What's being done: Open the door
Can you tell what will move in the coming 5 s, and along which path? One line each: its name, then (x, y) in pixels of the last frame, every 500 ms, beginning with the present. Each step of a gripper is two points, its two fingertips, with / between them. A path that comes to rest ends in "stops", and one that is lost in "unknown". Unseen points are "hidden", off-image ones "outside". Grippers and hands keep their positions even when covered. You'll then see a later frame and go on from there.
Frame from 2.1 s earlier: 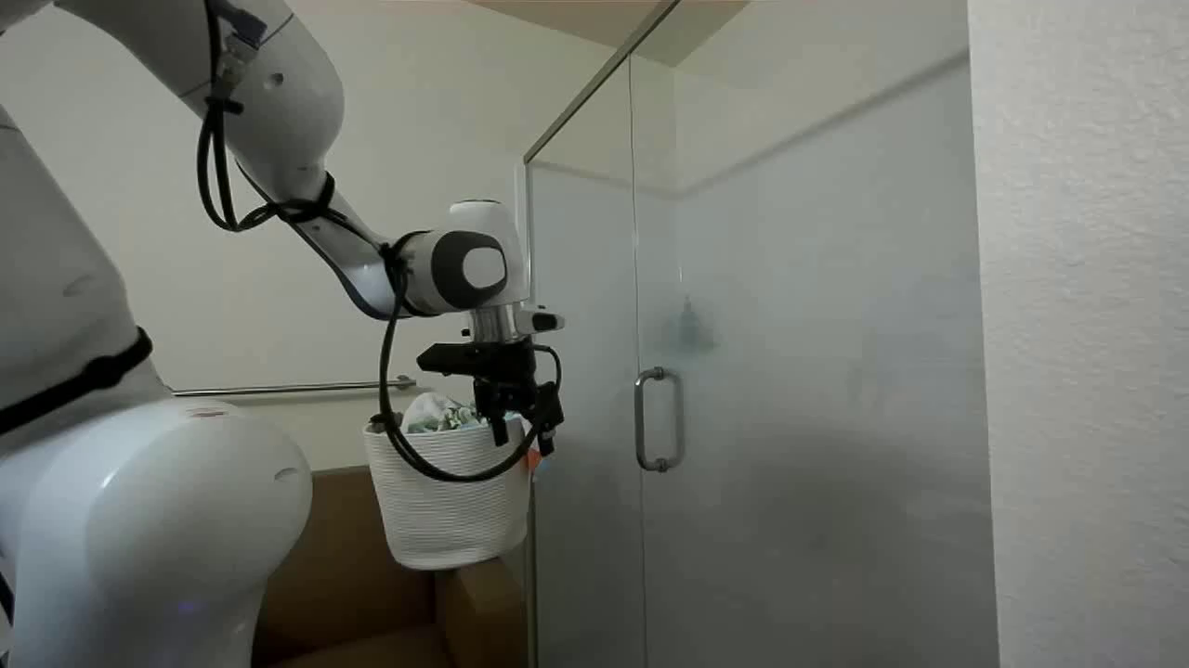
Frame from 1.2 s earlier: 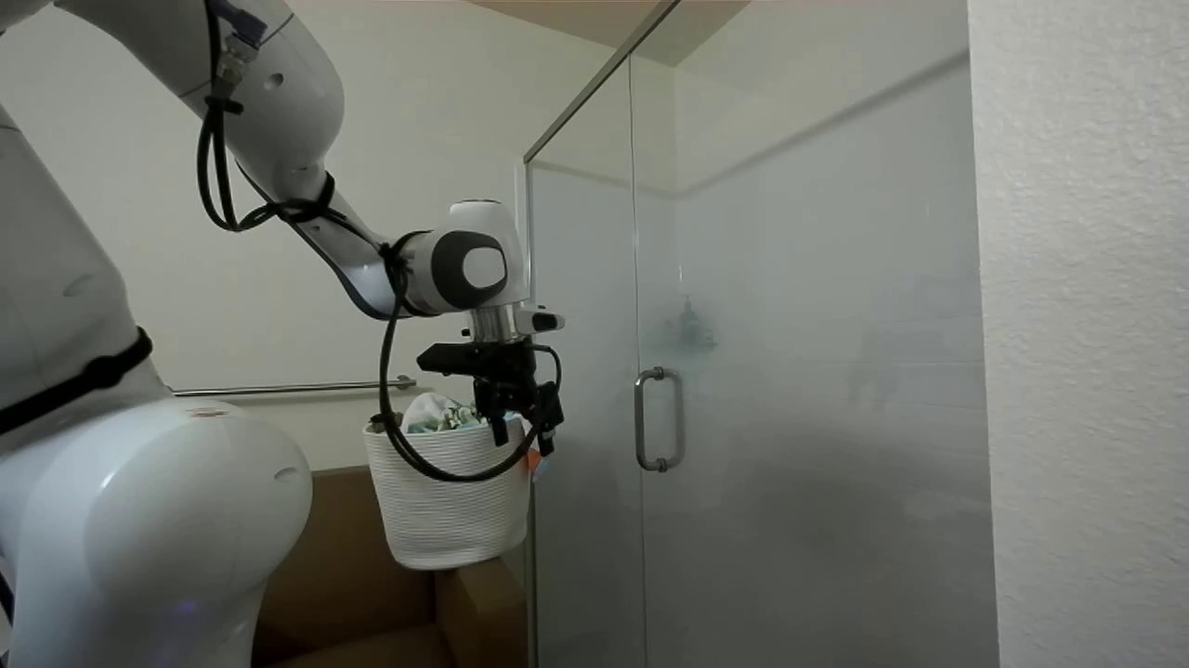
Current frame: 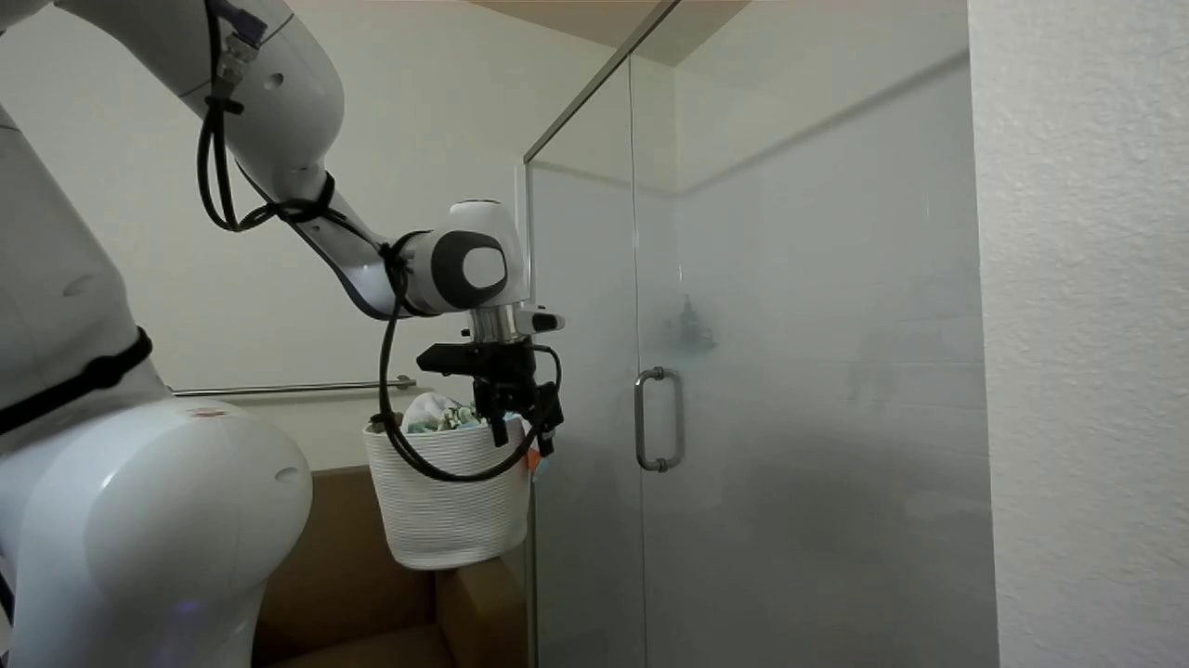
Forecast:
gripper: (545, 455)/(504, 446) (545, 454)/(505, 446) (545, 454)/(505, 446) (570, 433)/(530, 428) (605, 418)/(568, 417) (605, 415)/(568, 415) (619, 388)/(582, 397) (629, 385)/(593, 396) (632, 411)/(598, 421) stops

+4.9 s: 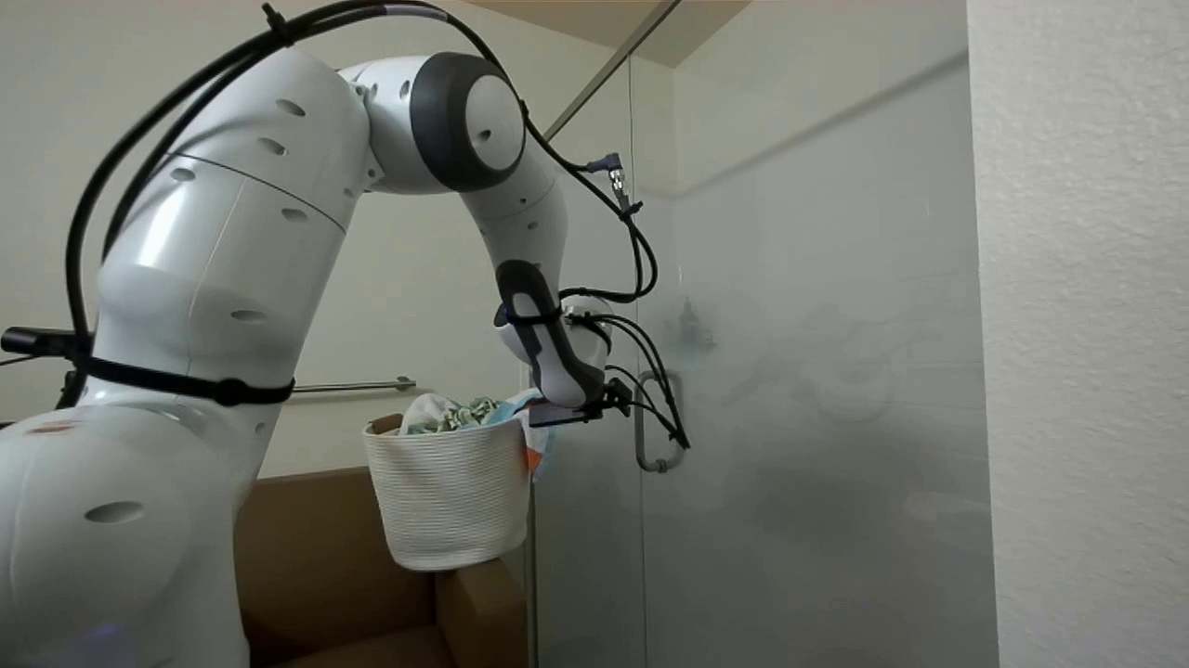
gripper: (627, 412)/(590, 417) (662, 414)/(621, 421) (693, 388)/(656, 400) (692, 430)/(653, 432) (684, 449)/(646, 444) (682, 451)/(645, 445) (681, 439)/(642, 436) (664, 423)/(625, 418) (680, 432)/(641, 428) (665, 445)/(627, 437) (656, 441)/(618, 433)

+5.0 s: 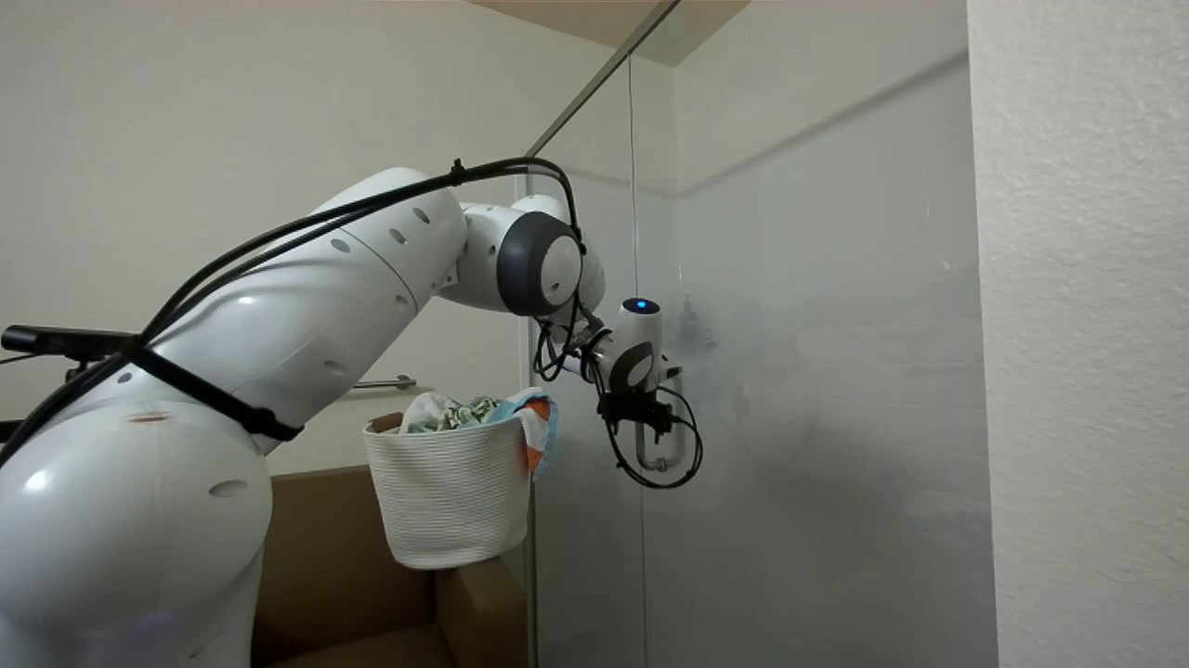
gripper: (656, 441)/(618, 433) (654, 440)/(616, 431) (650, 399)/(612, 393) (648, 399)/(610, 391) (643, 446)/(606, 435) stops

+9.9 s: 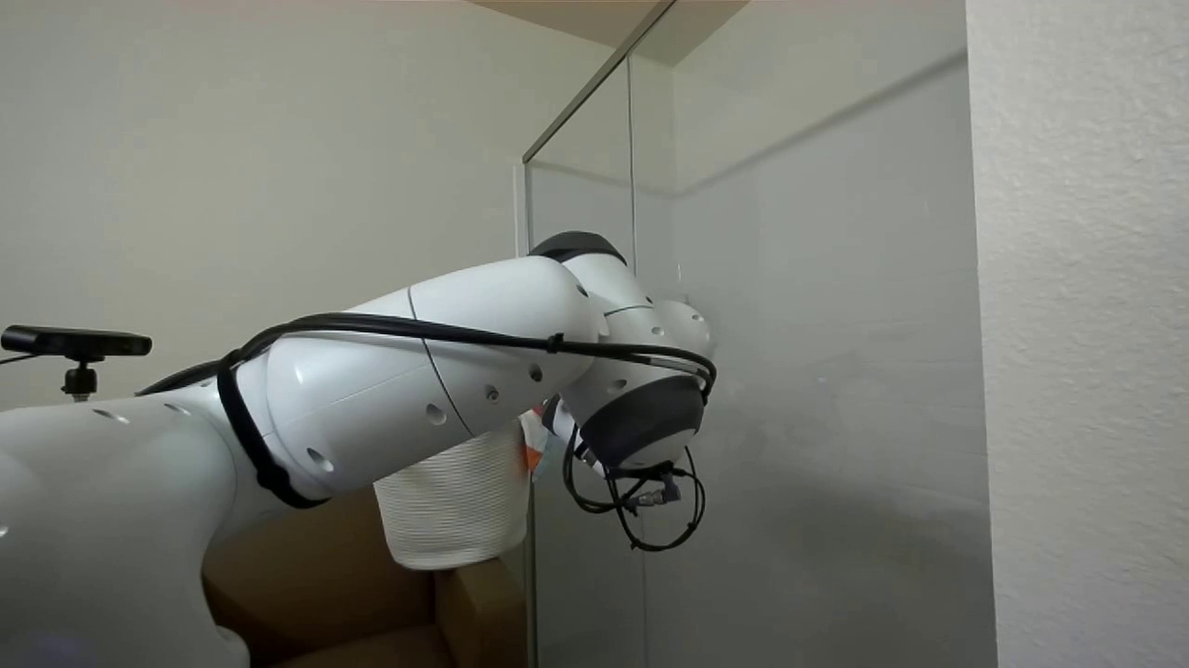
frosted glass shower door: (810, 338) (810, 338) (810, 338) (810, 338) (808, 338) (797, 337) (783, 336) (773, 336) stops
gripper: (643, 445)/(605, 440) (638, 444)/(601, 435) (636, 448)/(601, 435) (635, 449)/(600, 435) (633, 449)/(598, 435) (610, 454)/(574, 440) (583, 460)/(547, 445) (566, 466)/(529, 448) (560, 468)/(523, 450) stops

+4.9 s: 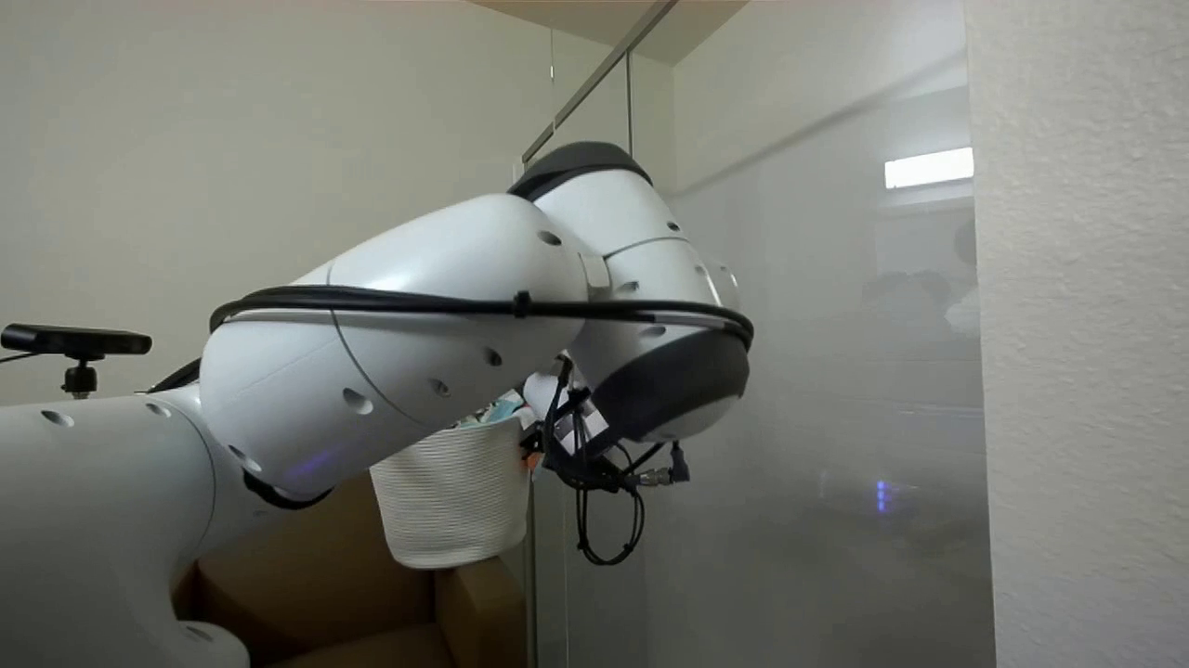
frosted glass shower door: (769, 336) (767, 336) (764, 336) (755, 335) (746, 334) stops
gripper: (566, 473)/(526, 457) (566, 475)/(524, 462) (560, 477)/(518, 464) (549, 481)/(506, 468) (527, 489)/(481, 476) (517, 493)/(469, 479) (519, 492)/(471, 479) (518, 493)/(470, 479) (518, 493)/(470, 480) (518, 492)/(468, 482) (540, 471)/(489, 458)

